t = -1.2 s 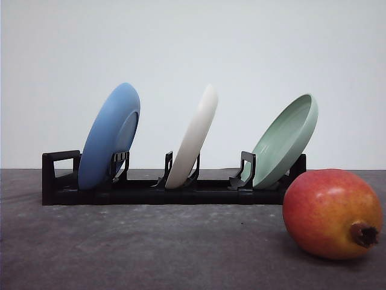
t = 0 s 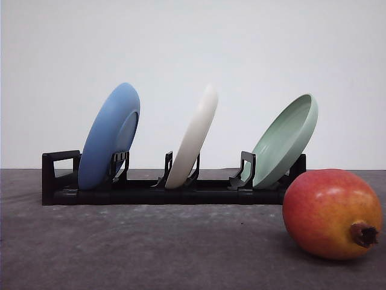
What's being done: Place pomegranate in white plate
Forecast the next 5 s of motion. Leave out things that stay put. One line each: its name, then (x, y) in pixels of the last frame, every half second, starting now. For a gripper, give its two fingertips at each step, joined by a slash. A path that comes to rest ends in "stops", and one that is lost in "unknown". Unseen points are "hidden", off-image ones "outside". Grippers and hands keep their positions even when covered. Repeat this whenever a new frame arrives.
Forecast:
white plate: (192, 137) (192, 137) (192, 137) (192, 137) (192, 137) (191, 135) (189, 123) (174, 80) (137, 79) (116, 151) (128, 207)
robot's left gripper: outside outside (111, 27)/(127, 16) (183, 87)/(202, 85) (207, 125)/(225, 124) (215, 124)/(216, 124) (213, 94)/(213, 94) (200, 12)/(200, 12) (147, 11)/(148, 10) (133, 144)/(133, 144) (137, 222)/(136, 235)

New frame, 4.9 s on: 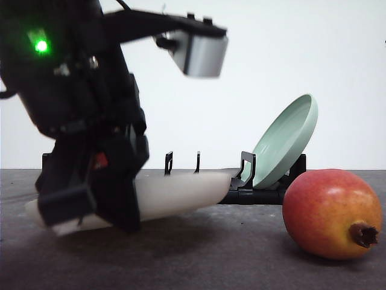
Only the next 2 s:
white plate: (128, 202) (127, 226) (127, 231) stops
robot's left gripper: (138, 218)/(138, 225) (121, 197)/(122, 223) (53, 64)/(74, 54) outside outside
robot's right gripper: outside outside outside (378, 52)/outside (342, 104)/(379, 131)

